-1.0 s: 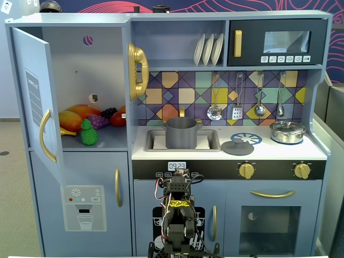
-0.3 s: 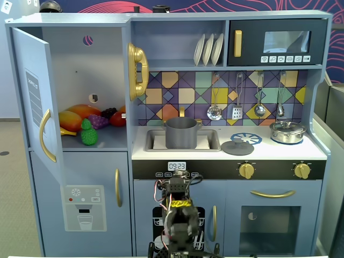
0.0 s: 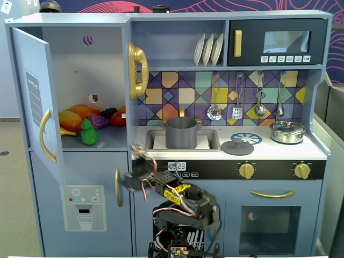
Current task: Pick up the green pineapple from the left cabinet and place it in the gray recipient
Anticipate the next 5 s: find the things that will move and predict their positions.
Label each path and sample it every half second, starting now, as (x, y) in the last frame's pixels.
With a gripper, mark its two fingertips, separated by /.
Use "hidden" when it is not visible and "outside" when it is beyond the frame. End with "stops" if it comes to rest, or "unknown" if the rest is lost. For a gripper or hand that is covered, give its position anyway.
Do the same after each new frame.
green toy pineapple: (89, 133) (89, 133) (89, 133) (89, 133) (88, 132) (89, 132) (90, 131) (89, 123) (128, 108) (168, 95) hidden
black robot gripper: (121, 181)/(127, 175) (93, 150)/(110, 142) (84, 146)/(104, 137) (79, 142)/(101, 133) (75, 141)/(97, 133) (74, 139)/(95, 132) (79, 136)/(93, 131) (79, 128)/(95, 123) (118, 112)/(134, 108) (163, 101)/(178, 101) (170, 113)/(182, 113)

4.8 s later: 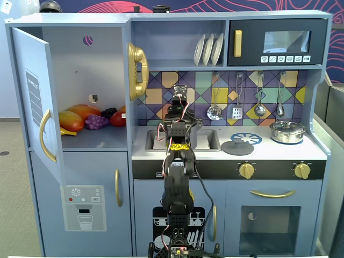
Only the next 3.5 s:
black robot gripper: (170, 108)/(183, 108) (169, 121)/(182, 121) (169, 135)/(181, 135) (170, 154)/(180, 154) (175, 182)/(180, 182) (177, 200)/(181, 200) stops

